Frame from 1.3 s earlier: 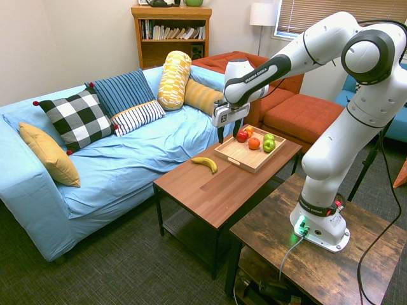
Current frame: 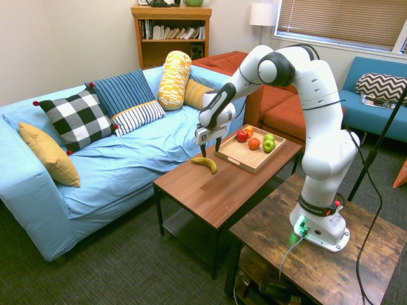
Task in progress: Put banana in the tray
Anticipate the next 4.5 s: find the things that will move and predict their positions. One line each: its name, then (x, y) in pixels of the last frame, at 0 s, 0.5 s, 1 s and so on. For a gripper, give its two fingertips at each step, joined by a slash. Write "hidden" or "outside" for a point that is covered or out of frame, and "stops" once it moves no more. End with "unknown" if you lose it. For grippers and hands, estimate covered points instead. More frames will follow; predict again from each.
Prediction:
yellow banana: (205, 163) (205, 163) (205, 163) (204, 164) (202, 164) (204, 146) (228, 131) (246, 142) (247, 152) (247, 152)
robot gripper: (205, 158)/(217, 151) (204, 164)/(216, 158) (203, 170)/(215, 163) (203, 169)/(212, 164) (203, 168)/(209, 165) (206, 150)/(211, 146) (230, 135)/(235, 132) (247, 146)/(253, 143) (248, 155)/(254, 152) (248, 156)/(254, 152)

